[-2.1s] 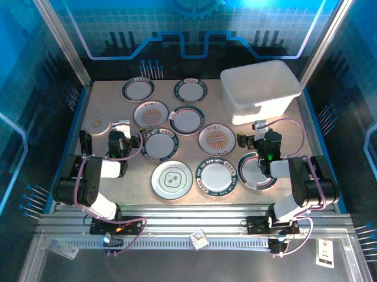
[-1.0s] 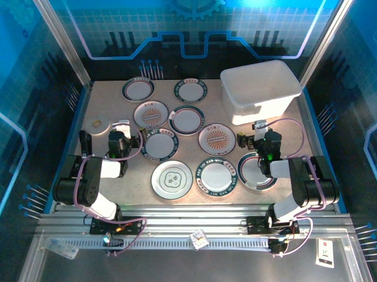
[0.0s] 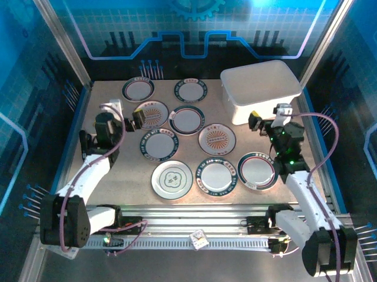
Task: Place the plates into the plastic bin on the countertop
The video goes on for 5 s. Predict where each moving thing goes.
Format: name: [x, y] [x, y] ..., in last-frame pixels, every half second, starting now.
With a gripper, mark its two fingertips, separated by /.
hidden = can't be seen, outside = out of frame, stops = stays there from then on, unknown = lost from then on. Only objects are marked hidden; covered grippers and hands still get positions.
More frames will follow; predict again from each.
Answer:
translucent white plastic bin: [260, 92] [260, 92] [260, 92] [260, 92] [260, 93] [262, 95] [266, 98] [266, 98] [268, 100] [274, 106] [274, 106]
robot's left gripper: [119, 112]/[140, 110] [146, 110]/[164, 108] [155, 113]/[172, 110] [154, 115]/[172, 112] [152, 118]/[170, 115] [152, 118]/[170, 115] [152, 118]/[170, 115] [150, 120]/[168, 117] [148, 123]/[167, 120] stops
robot's right gripper: [255, 112]/[277, 111] [254, 109]/[267, 118] [255, 99]/[266, 110] [255, 98]/[267, 108] [260, 101]/[269, 105] [273, 104]/[281, 105] [276, 91]/[294, 94] [235, 82]/[253, 85] [233, 92]/[246, 94] [241, 116]/[250, 115] [240, 100]/[258, 101]

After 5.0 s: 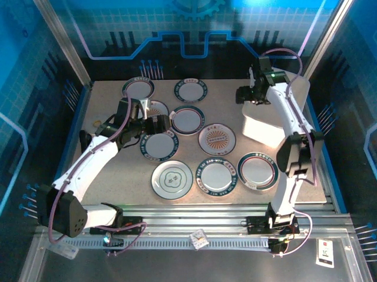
translucent white plastic bin: [274, 106] [271, 106] [268, 106] [265, 106] [262, 105] [262, 104] [262, 104] [262, 104] [261, 103] stops
robot's left gripper: [149, 125]/[168, 123] [147, 126]/[166, 124] [144, 128]/[164, 125] [144, 128]/[164, 125] [144, 128]/[164, 125] [145, 129]/[165, 126] [147, 131]/[166, 127] [147, 134]/[166, 130] stops
robot's right gripper: [240, 101]/[258, 101] [241, 101]/[251, 101] [239, 111]/[246, 109] [238, 116]/[244, 113] [235, 120]/[244, 113] [237, 111]/[255, 103] [233, 146]/[247, 150] [232, 149]/[241, 156] [231, 148]/[239, 155] [226, 147]/[232, 153] [227, 147]/[229, 150]

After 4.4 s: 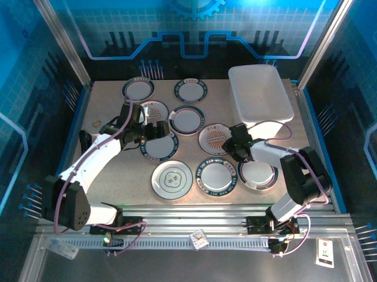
translucent white plastic bin: [260, 101] [260, 101] [260, 101] [260, 101] [260, 101] [260, 101] [256, 101] [250, 101] [244, 101] [241, 101] [241, 100]
plate with orange sunburst: [217, 139] [217, 137] [218, 135] [220, 129] [229, 103] [237, 78] [239, 80] [239, 89] [238, 97] [233, 99] [231, 100]
robot's left gripper: [149, 135]/[167, 130] [149, 135]/[167, 130] [149, 135]/[167, 131] [150, 136]/[167, 131] [149, 128]/[167, 124] [150, 125]/[168, 121] [154, 122]/[172, 119] [155, 123]/[174, 119] [156, 123]/[174, 119] [156, 124]/[174, 120] [156, 126]/[174, 122]
robot's right gripper: [226, 147]/[233, 153] [228, 148]/[230, 151] [227, 145]/[227, 145] [234, 140]/[234, 141] [231, 125]/[232, 125] [248, 92]/[249, 93] [267, 83]/[267, 84] [262, 96]/[262, 96] [247, 104]/[247, 104] [245, 101]/[245, 102] [240, 108]/[240, 108]

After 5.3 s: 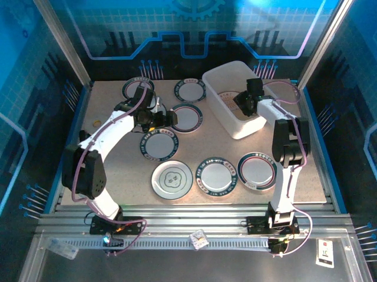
robot's left gripper: [157, 126]/[175, 122] [156, 125]/[175, 121] [156, 124]/[174, 121] [154, 128]/[172, 125] [156, 130]/[174, 127] [157, 131]/[175, 128] [157, 132]/[175, 129] [160, 133]/[177, 130] [162, 133]/[179, 129] stops
robot's right gripper: [237, 101]/[242, 108] [239, 87]/[251, 98] [217, 87]/[234, 88] [218, 108]/[230, 106] [226, 117]/[235, 114] [233, 122]/[242, 121] [243, 116]/[259, 116] [264, 138]/[278, 145] [263, 159]/[275, 168] [268, 168]/[279, 178] [266, 174]/[276, 183]

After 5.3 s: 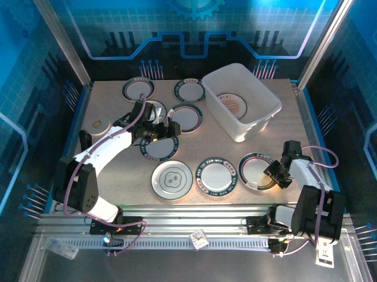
plate with green and red rim: [259, 172] [259, 170] [259, 168] [260, 166] [268, 158] [278, 149] [295, 134] [286, 109] [259, 90] [243, 84] [233, 83]
robot's left gripper: [163, 136]/[179, 132] [163, 136]/[179, 132] [163, 136]/[179, 132] [163, 136]/[179, 132] [163, 136]/[180, 132] [163, 136]/[180, 132] [163, 136]/[180, 132] [163, 135]/[180, 130] [164, 132]/[180, 127] [169, 124]/[185, 117] [171, 118]/[187, 110]
robot's right gripper: [268, 175]/[276, 182] [269, 175]/[274, 180] [270, 174]/[274, 178] [274, 174]/[277, 177] [281, 169]/[282, 171] [292, 154]/[292, 155] [311, 141]/[311, 142] [311, 116]/[312, 117] [275, 93]/[276, 93] [257, 87]/[258, 87] [244, 87]/[244, 87]

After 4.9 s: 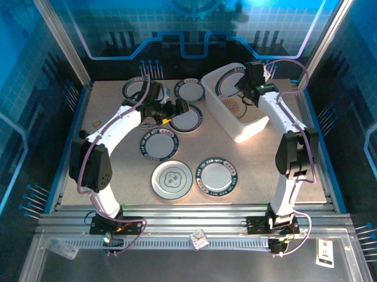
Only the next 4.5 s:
plate with green and red rim: [233, 82] [234, 90] [236, 99] [233, 102] [230, 105] [230, 105] [230, 105] [230, 106] [231, 109] [232, 111]
robot's left gripper: [171, 119]/[187, 111] [170, 118]/[187, 111] [171, 121]/[187, 113] [170, 123]/[187, 116] [170, 125]/[186, 119] [170, 124]/[187, 118] [171, 118]/[188, 112] [170, 120]/[187, 114] [168, 123]/[185, 117] [168, 123]/[185, 118]
robot's right gripper: [245, 85]/[246, 86] [245, 91]/[245, 91] [246, 100]/[246, 101] [243, 103]/[245, 106] [237, 95]/[247, 105] [230, 86]/[243, 92] [216, 91]/[227, 91] [212, 105]/[220, 103] [218, 110]/[222, 108] [225, 118]/[227, 117]

